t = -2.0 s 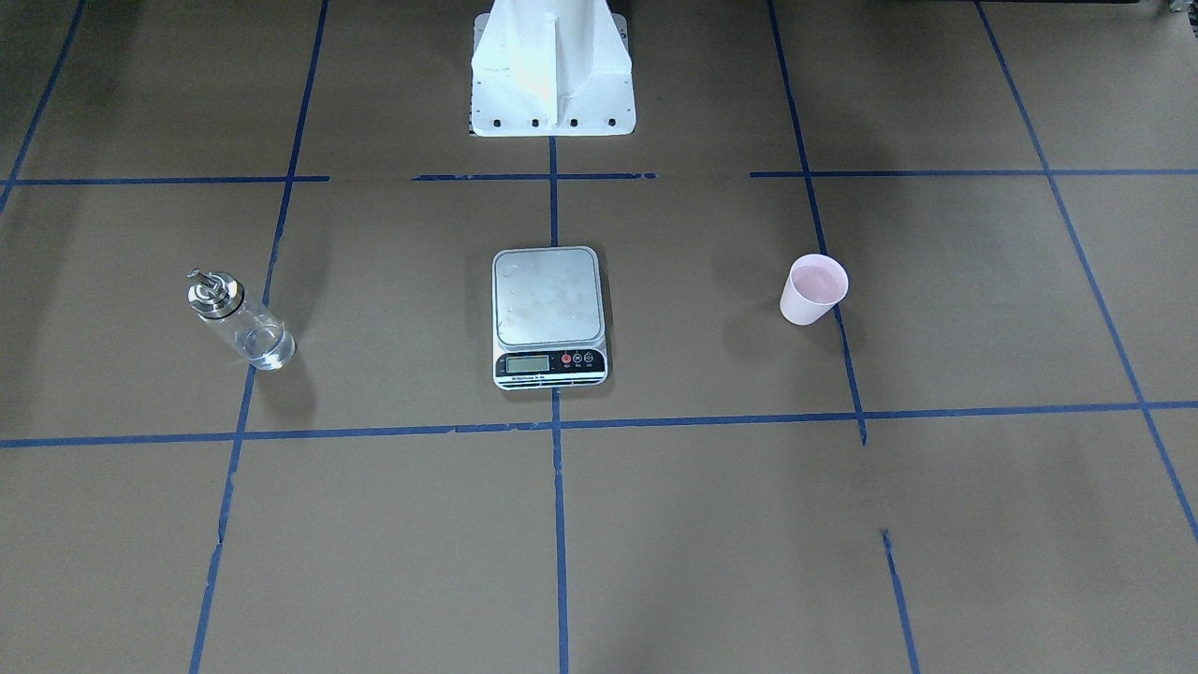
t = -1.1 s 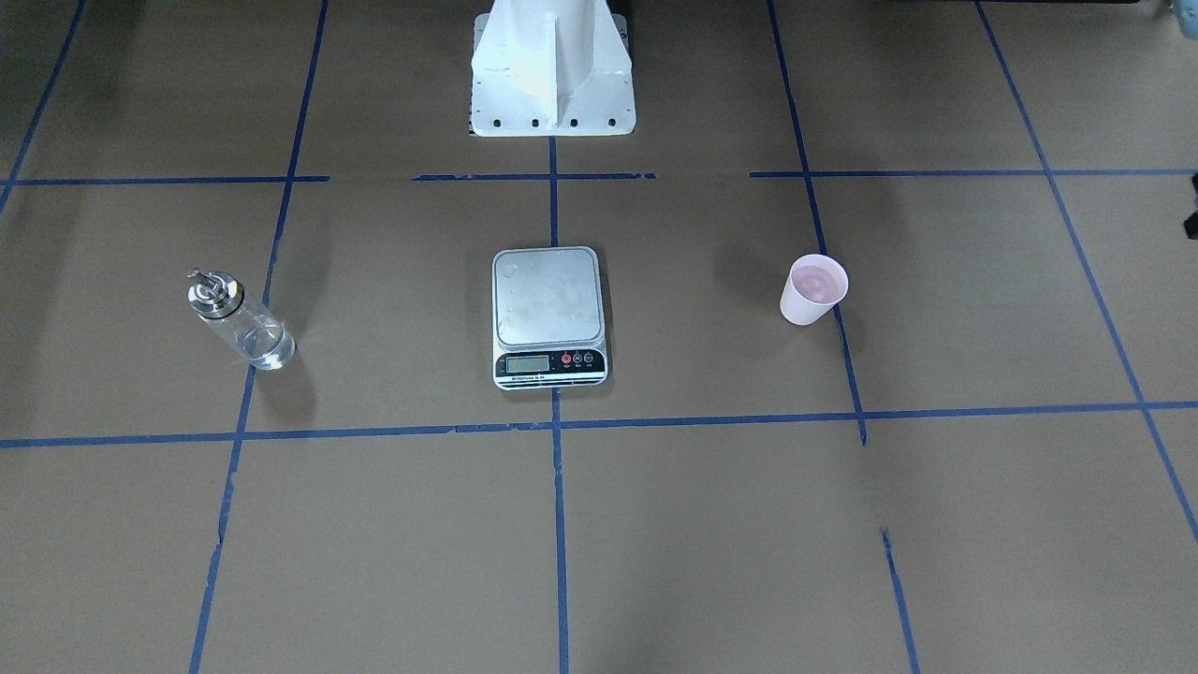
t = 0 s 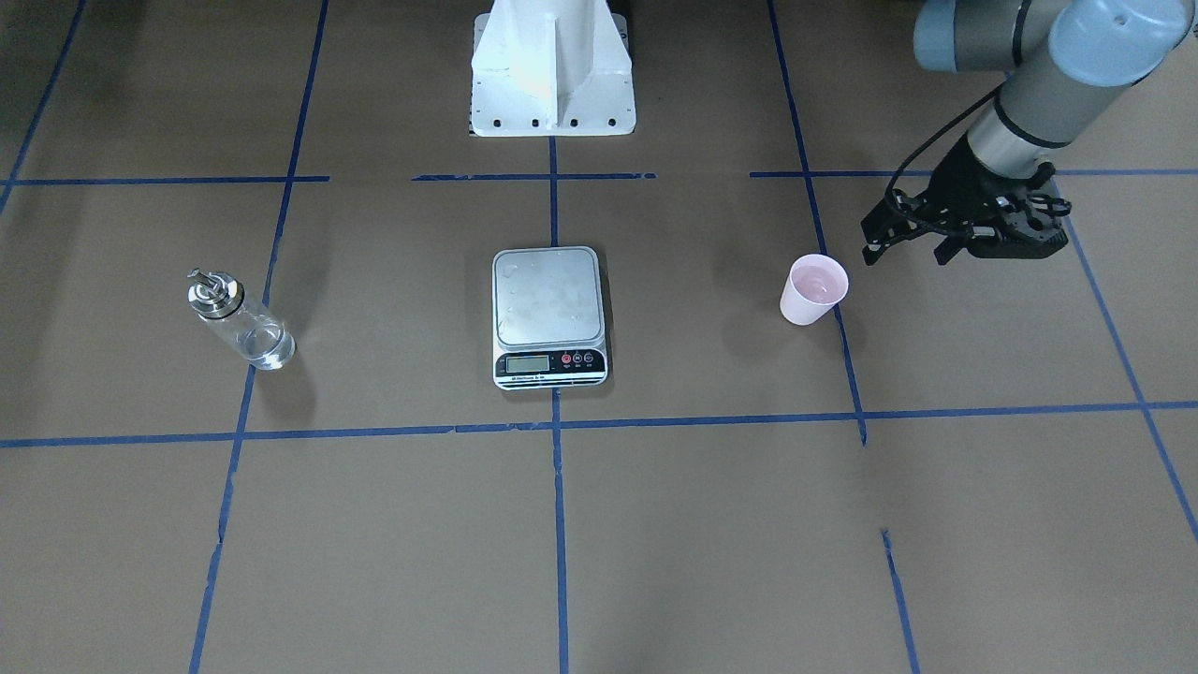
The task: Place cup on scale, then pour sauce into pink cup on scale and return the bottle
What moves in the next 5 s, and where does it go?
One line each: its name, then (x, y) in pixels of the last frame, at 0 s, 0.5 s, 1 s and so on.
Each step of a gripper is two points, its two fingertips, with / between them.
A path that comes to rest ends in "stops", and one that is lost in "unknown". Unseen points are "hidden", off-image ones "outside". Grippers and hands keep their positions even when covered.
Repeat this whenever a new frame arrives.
pink cup: (812, 290) (812, 290) (812, 290) (812, 290) (812, 290) (812, 290) (811, 288) (806, 277) (760, 256) (704, 233) (653, 238)
robot's left gripper: (937, 264)/(870, 263) (896, 269)/(833, 271) (883, 275)/(821, 278) (874, 280)/(814, 283) (869, 284)/(813, 286) (858, 291)/(812, 292) (833, 295)/(831, 295) (830, 284)/(828, 284) (815, 264)/(812, 264) (739, 237)/(737, 237) (641, 220)/(639, 220)

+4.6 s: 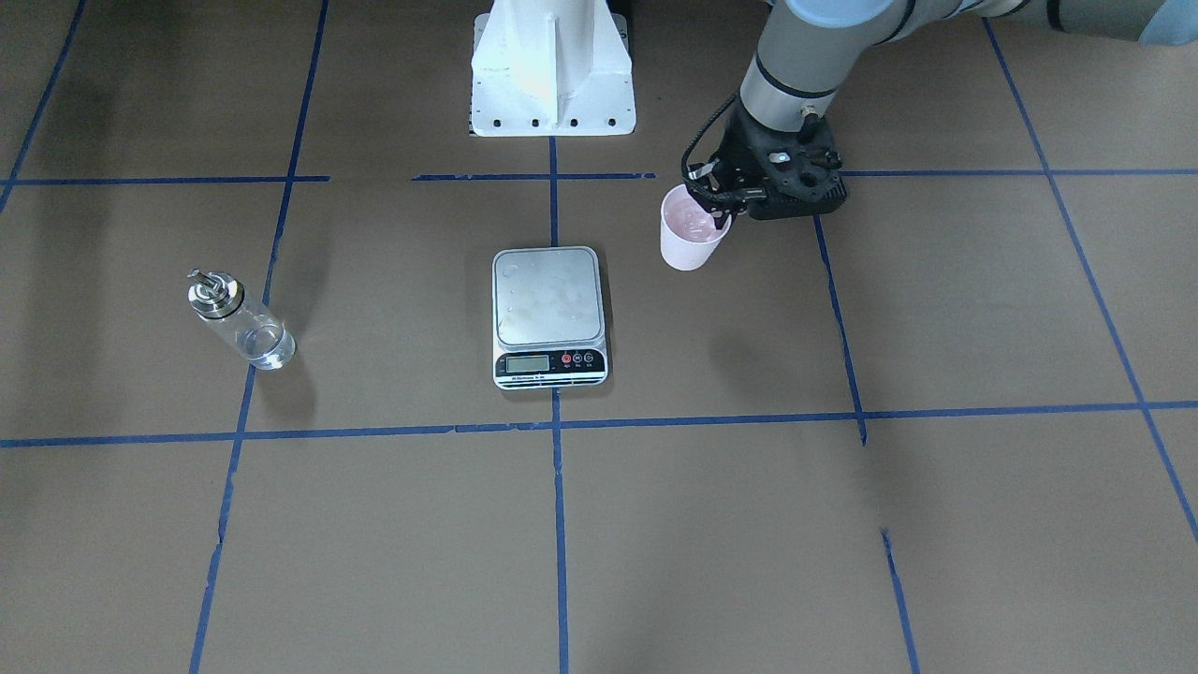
pink cup: (693, 228) (642, 240) (592, 252) (548, 262) (547, 265) (546, 268) (545, 272) stops
robot's left gripper: (723, 231)/(720, 231) (625, 223)/(623, 223) (585, 239)/(583, 240) (573, 255)/(571, 256) (571, 257)/(568, 258) (572, 259)/(569, 260) (566, 269)/(564, 270) (564, 274)/(562, 275) (567, 276)/(565, 277) (580, 274)/(552, 281) (595, 250)/(528, 264)
robot's right gripper: outside outside outside (38, 121)/outside (89, 118)/(5, 121) (122, 131)/(41, 135) (131, 137)/(49, 142) (130, 139)/(47, 143) (142, 140)/(61, 144) (156, 142)/(75, 146) (171, 146)/(90, 150)

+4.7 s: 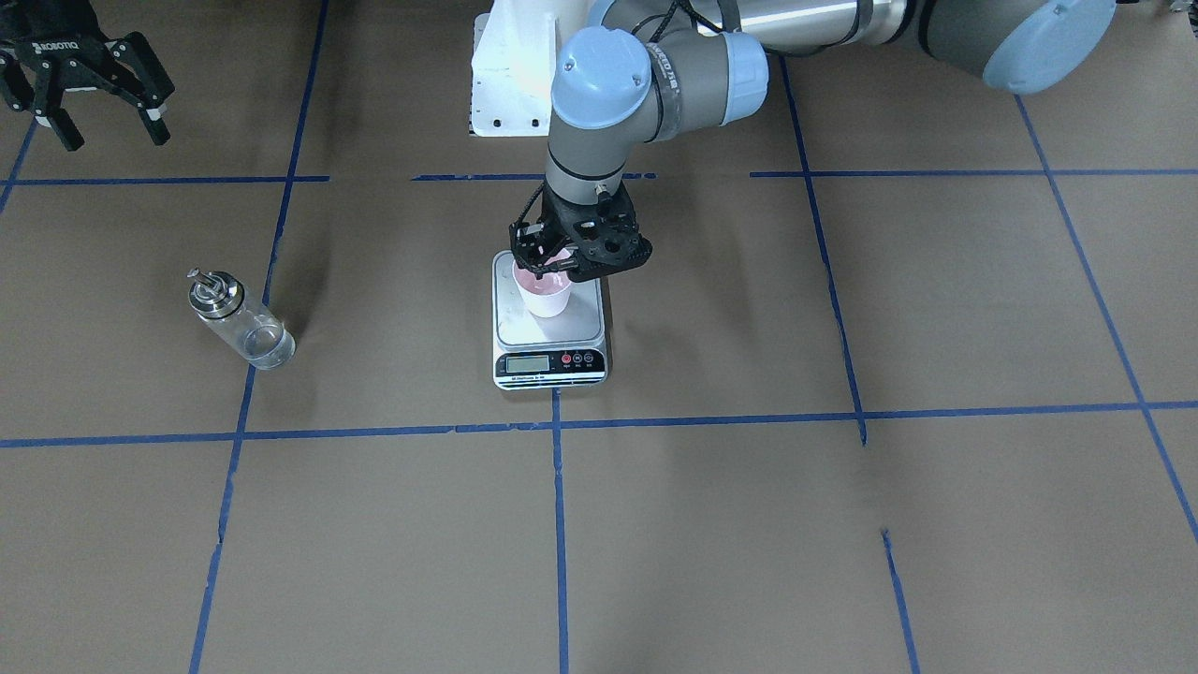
robot's left gripper: (587, 265)/(538, 277) (605, 237)/(536, 248) (648, 221)/(576, 228) (691, 213)/(619, 216) (712, 217)/(639, 221) (720, 222)/(647, 227) (725, 225)/(651, 229) (736, 232)/(661, 235) (748, 238)/(672, 241) (819, 254)/(739, 254) (843, 259)/(762, 258)
robot's right gripper: (161, 143)/(80, 147) (187, 152)/(108, 155) (226, 189)/(153, 192) (256, 229)/(184, 233) (292, 257)/(220, 261) (290, 272)/(219, 273) (295, 281)/(222, 282) (293, 289)/(220, 292) (271, 308)/(196, 309) (273, 318)/(197, 318) (282, 323)/(206, 323)

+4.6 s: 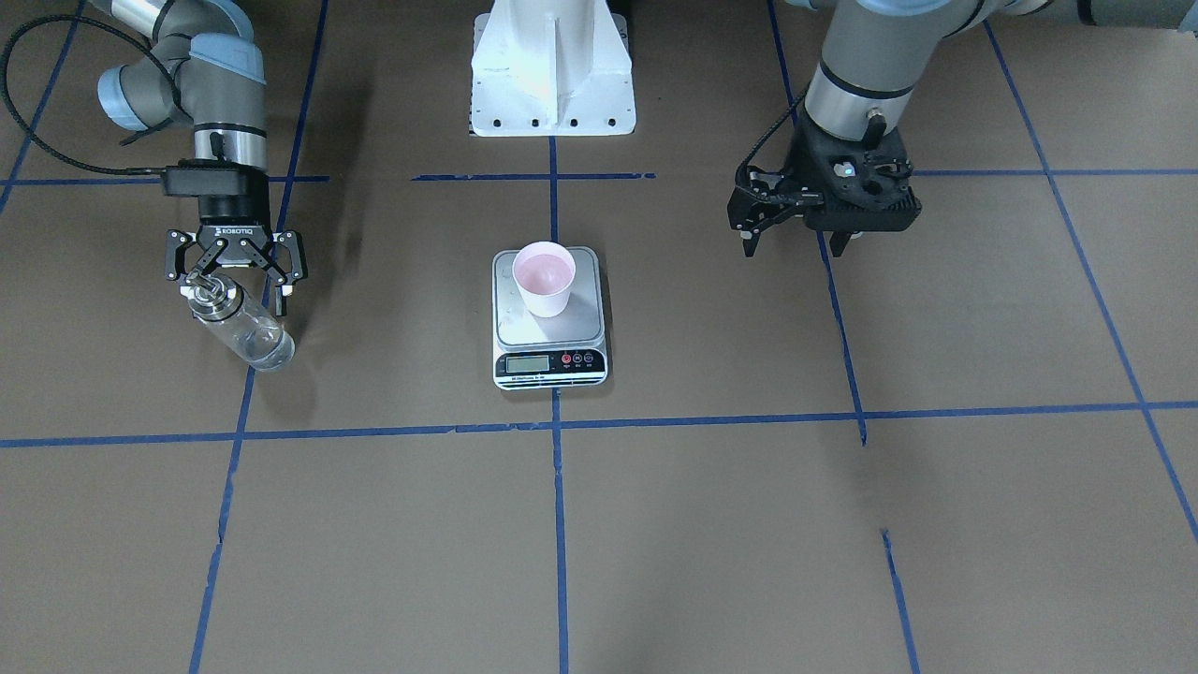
clear glass bottle with metal spout: (243, 324) (248, 322) (252, 321) (256, 318) (261, 314) (269, 305) (279, 294) (288, 283) (322, 266) (362, 249) (384, 254)
robot's left gripper: (831, 256)/(750, 256) (845, 259)/(764, 258) (848, 259)/(766, 259) (863, 249)/(780, 248) (983, 248)/(890, 242) (1119, 245)/(1020, 232) outside/(1168, 243) outside/(1191, 275) outside/(1193, 286) outside/(1196, 288) outside
robot's right gripper: (276, 319)/(200, 319) (284, 326)/(208, 327) (287, 338)/(215, 338) (292, 333)/(240, 338) (292, 333)/(236, 338) (298, 334)/(237, 335) (302, 328)/(241, 327) (309, 315)/(249, 308) (347, 283)/(294, 269) (386, 265)/(342, 244) (394, 280)/(358, 254)

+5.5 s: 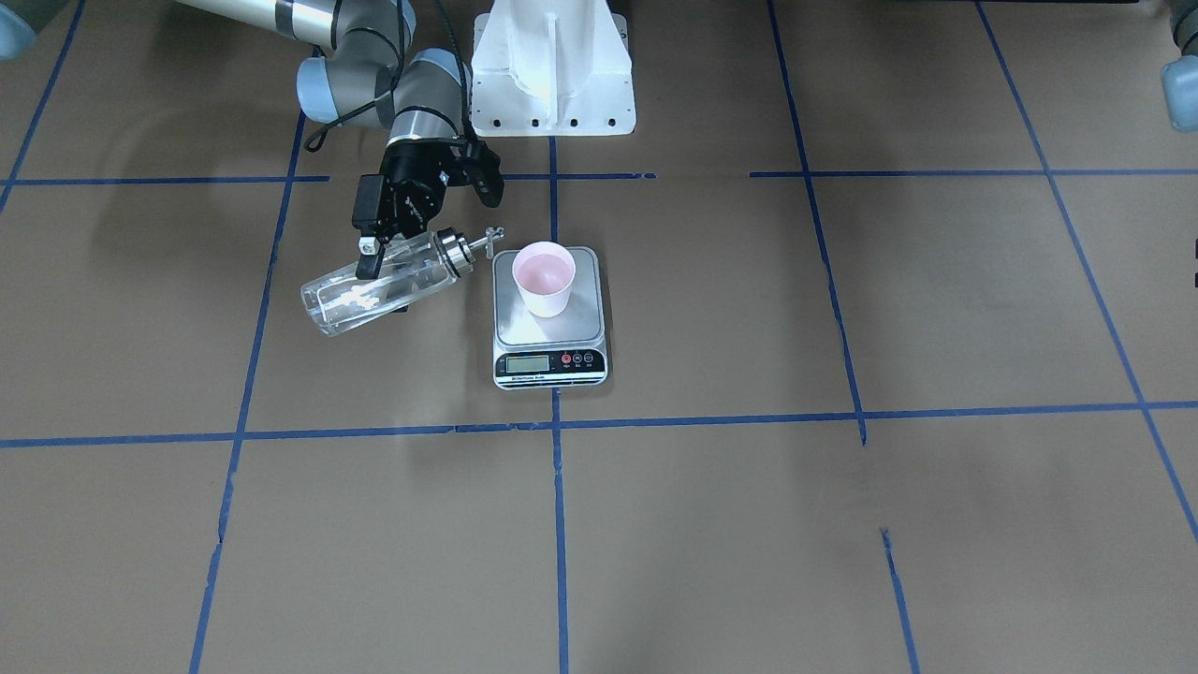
clear glass bottle with metal spout: (389, 281) (388, 277) (388, 272) (392, 265) (396, 259) (396, 257) (396, 259) (395, 260) (392, 261) stops
robot's right gripper: (391, 313)/(365, 283) (384, 310)/(367, 276) (379, 308)/(371, 271) (381, 302)/(379, 264) (384, 293)/(384, 252) (378, 288)/(381, 247) (380, 290)/(372, 250) (389, 294)/(372, 258) (402, 292)/(373, 261) (402, 285)/(356, 260) (403, 294)/(350, 278)

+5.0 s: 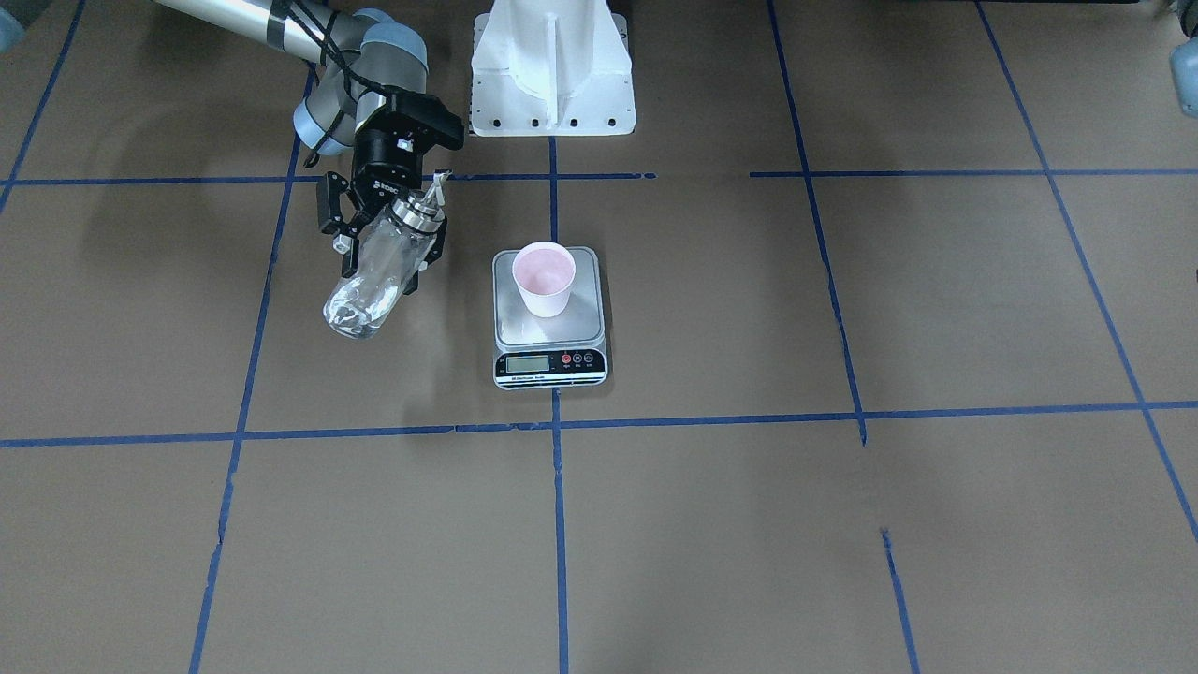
clear glass bottle with metal spout: (384, 264) (372, 295) (350, 319) (303, 321) (256, 324) (230, 318) (209, 314) (201, 319) (202, 320) (213, 317) (224, 313)
robot's right gripper: (403, 295)/(350, 279) (401, 325)/(346, 316) (361, 361)/(304, 361) (322, 370)/(262, 375) (288, 347)/(224, 355) (265, 331)/(202, 341) (244, 333)/(184, 340) (233, 338)/(178, 341) (233, 340)/(178, 340) (248, 334)/(195, 335) (255, 332)/(202, 333)

